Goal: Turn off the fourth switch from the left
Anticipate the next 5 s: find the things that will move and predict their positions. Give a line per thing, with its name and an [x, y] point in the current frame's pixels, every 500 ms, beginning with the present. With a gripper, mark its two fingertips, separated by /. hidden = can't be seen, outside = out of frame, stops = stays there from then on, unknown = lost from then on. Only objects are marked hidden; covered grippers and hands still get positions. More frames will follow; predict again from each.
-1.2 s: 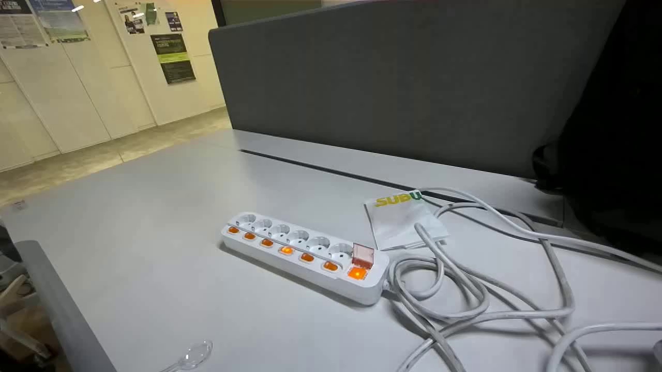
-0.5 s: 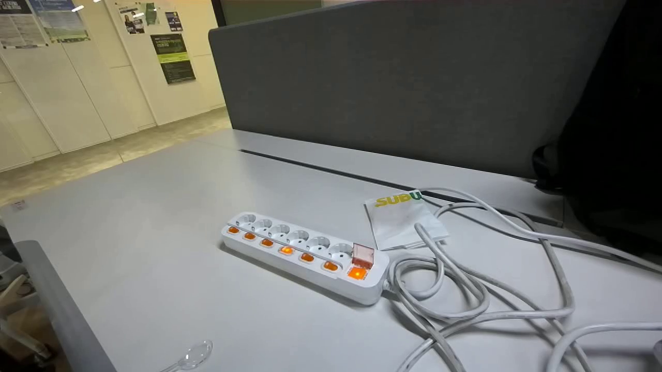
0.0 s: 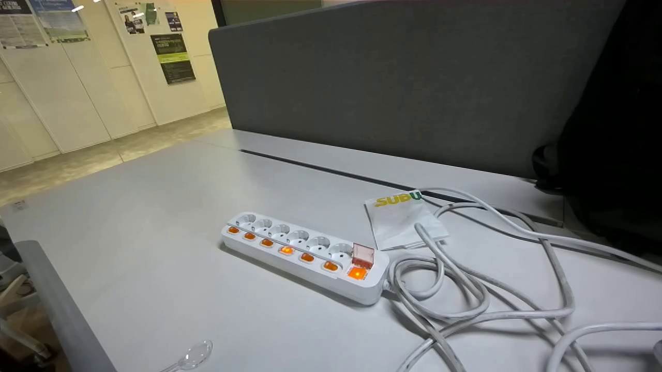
black robot gripper: outside [155, 38]/[178, 33] [205, 87]/[221, 83] [249, 139]/[260, 136] [260, 157]/[270, 154] [273, 174]/[283, 171] [281, 194]/[289, 191] [282, 213]/[290, 210] [284, 231]/[292, 228] [278, 241]/[286, 238] [279, 249]/[287, 246]

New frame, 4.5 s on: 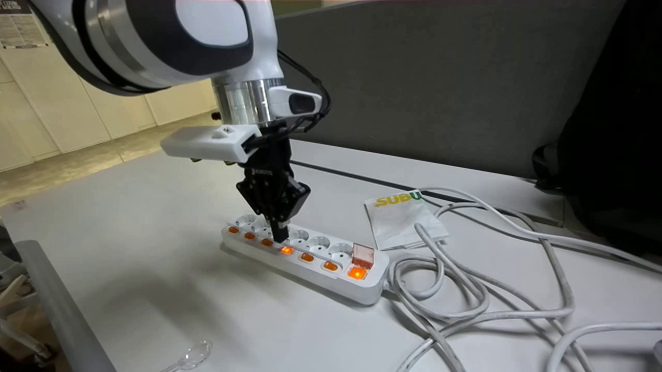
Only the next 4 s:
black robot gripper: [277, 242]/[286, 239] [279, 250]/[287, 246] [280, 255]/[288, 252] [279, 254]/[288, 251] [280, 254]/[288, 251] [282, 253]/[290, 250] [285, 252]/[293, 249] stops

